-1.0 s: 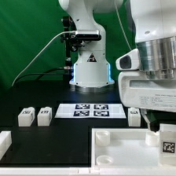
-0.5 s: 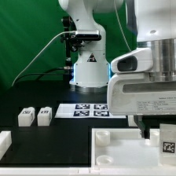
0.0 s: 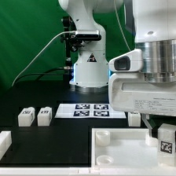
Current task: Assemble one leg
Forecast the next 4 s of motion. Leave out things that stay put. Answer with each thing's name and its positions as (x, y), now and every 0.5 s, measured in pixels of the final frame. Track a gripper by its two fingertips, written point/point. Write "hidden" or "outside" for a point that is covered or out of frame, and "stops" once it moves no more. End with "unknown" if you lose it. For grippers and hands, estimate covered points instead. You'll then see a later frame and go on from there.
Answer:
gripper: (160, 138)/outside (159, 134)/(168, 140) (166, 134)/(164, 141) (163, 135)/outside (150, 140)/outside (149, 142)/outside (157, 140)/(169, 144) (166, 138)/(163, 146) (166, 137)/(158, 147)

